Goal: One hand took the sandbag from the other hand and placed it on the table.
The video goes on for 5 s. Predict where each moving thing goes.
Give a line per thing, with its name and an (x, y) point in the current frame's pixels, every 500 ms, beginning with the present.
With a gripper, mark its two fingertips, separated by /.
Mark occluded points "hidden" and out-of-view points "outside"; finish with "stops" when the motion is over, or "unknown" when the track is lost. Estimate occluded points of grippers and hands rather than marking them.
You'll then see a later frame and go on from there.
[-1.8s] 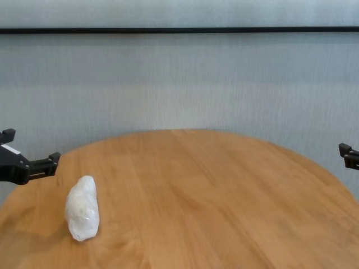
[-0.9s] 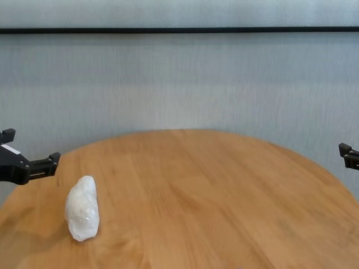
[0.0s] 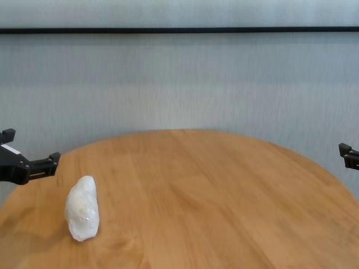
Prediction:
robot's left gripper: (13, 125)/(55, 147) (13, 125)/(55, 147) (14, 125)/(56, 148) (19, 128)/(60, 149) (26, 140)/(69, 154) (42, 164)/(87, 173) (53, 185)/(98, 193) (51, 186)/(95, 195) (58, 185)/(102, 191) (58, 192)/(103, 196) (57, 202)/(103, 206)

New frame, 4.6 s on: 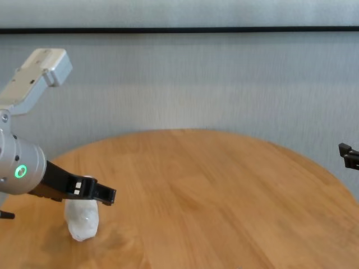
robot's left gripper: (58, 193)/(103, 198) (57, 204)/(103, 208) (53, 209)/(98, 213) (52, 204)/(97, 209) (54, 199)/(98, 204) (54, 197)/(98, 203) (56, 200)/(100, 205) (59, 205)/(102, 210) (62, 206)/(99, 211) (65, 205)/(95, 209) (67, 205)/(94, 209)

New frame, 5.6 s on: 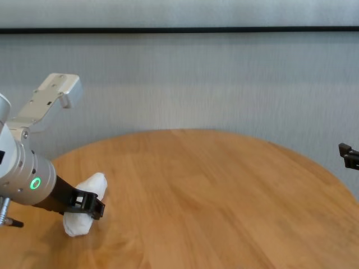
white plastic-wrapped sandbag: (84, 205) (84, 205) (84, 205) (92, 195) (102, 183) (115, 171) (127, 159) (135, 148) (153, 138) (166, 130) (180, 122)
robot's left gripper: (67, 205)/(93, 209) (67, 205)/(93, 209) (68, 205)/(94, 208) (75, 198)/(101, 201) (95, 177)/(120, 182) (110, 164)/(134, 169) (113, 159)/(137, 164) (121, 149)/(144, 154) (137, 139)/(161, 145) (154, 130)/(177, 138) (164, 122)/(188, 130)

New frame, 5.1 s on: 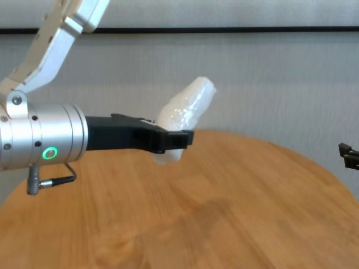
white plastic-wrapped sandbag: (182, 120) (198, 103) (204, 91) stops
robot's left gripper: (166, 120)/(190, 128) (180, 106)/(203, 113) (188, 93)/(212, 100) stops
robot's right gripper: (337, 149)/outside (337, 149)/outside (337, 149)/outside (337, 149)/outside (337, 149)/outside (336, 150)/outside (318, 152)/(358, 129) (295, 132)/(334, 116) (285, 116)/(321, 114) (279, 106)/(310, 115) (277, 86)/(305, 104)

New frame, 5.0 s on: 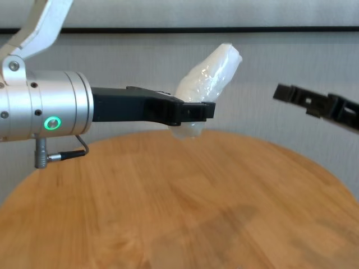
robot's right gripper: (277, 86)/(305, 104) (283, 72)/(304, 97) (273, 68)/(289, 99) (254, 53)/(265, 91) (233, 49)/(245, 88) (215, 48)/(228, 86) (202, 50)/(216, 87) (192, 50)/(206, 86) (186, 51)/(201, 87) (186, 52)/(200, 86) (187, 57)/(198, 82)

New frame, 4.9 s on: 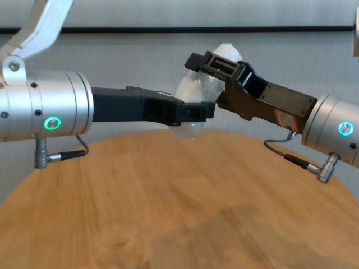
white plastic-wrapped sandbag: (203, 91) (203, 91) (204, 91) (204, 91) (204, 91) (204, 91) (204, 91) (206, 89) (211, 85) (214, 84) (215, 83)
robot's left gripper: (187, 94)/(210, 100) (187, 94)/(211, 100) (187, 94)/(210, 100) (187, 94)/(211, 100) (187, 94)/(210, 100) (187, 94)/(210, 100) (186, 93)/(212, 101) (181, 92)/(216, 102) (179, 92)/(219, 103) (180, 89)/(220, 101) (178, 86)/(216, 98)
robot's right gripper: (187, 56)/(198, 83) (189, 61)/(197, 79) (190, 61)/(197, 78) (190, 62)/(197, 79) (190, 62)/(197, 79) (189, 62)/(196, 79) (189, 62)/(196, 79) (192, 59)/(199, 76) (196, 55)/(204, 72) (199, 54)/(207, 71) (202, 53)/(209, 70)

